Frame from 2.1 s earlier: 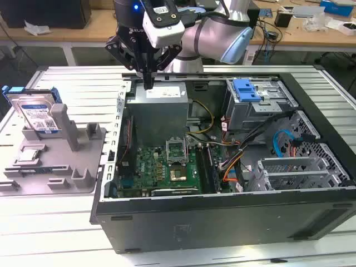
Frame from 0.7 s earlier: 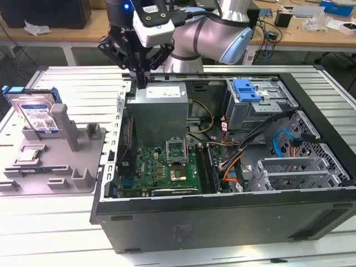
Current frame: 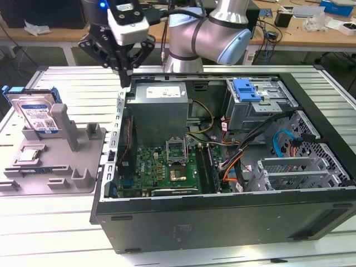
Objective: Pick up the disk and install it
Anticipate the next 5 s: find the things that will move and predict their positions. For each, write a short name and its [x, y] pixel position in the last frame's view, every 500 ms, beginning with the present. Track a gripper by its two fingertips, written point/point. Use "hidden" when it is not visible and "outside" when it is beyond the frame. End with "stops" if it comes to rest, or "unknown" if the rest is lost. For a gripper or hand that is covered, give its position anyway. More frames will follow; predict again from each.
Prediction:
gripper: [132, 86]/[132, 86] [113, 85]/[113, 85] [97, 84]/[97, 84] [84, 84]/[84, 84] [65, 83]/[64, 83] [56, 82]/[56, 82] [50, 82]/[50, 82] [38, 81]/[38, 81] [32, 76]/[32, 76] [26, 72]/[26, 72] [17, 70]/[17, 70]

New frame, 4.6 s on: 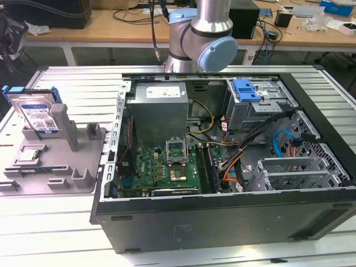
gripper: [22, 71]/[22, 71] [17, 70]/[17, 70] [17, 70]/[17, 70] [18, 70]/[17, 70] [16, 70]/[16, 70] [15, 70]/[15, 70] [14, 71]/[14, 71] [13, 71]/[13, 71] [12, 72]/[12, 72] stops

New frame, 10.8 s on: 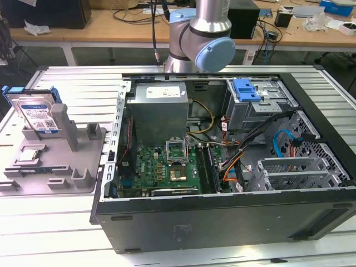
gripper: [13, 76]/[13, 76] [13, 76]/[13, 76] [16, 69]/[10, 82] [17, 70]/[9, 82] [18, 70]/[8, 82] [19, 72]/[9, 84] [20, 74]/[10, 86] [20, 75]/[11, 87] [20, 78]/[12, 88] stops

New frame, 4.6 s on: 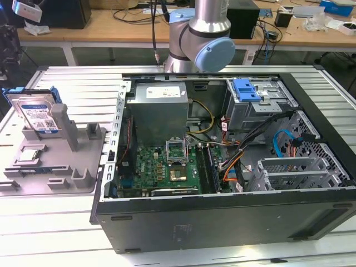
gripper: [20, 79]/[13, 89] [20, 81]/[13, 91] [21, 82]/[13, 93] [22, 84]/[14, 95] [23, 85]/[15, 96] [24, 87]/[16, 98] [25, 89]/[18, 100] [26, 91]/[19, 102] [27, 93]/[20, 103] stops

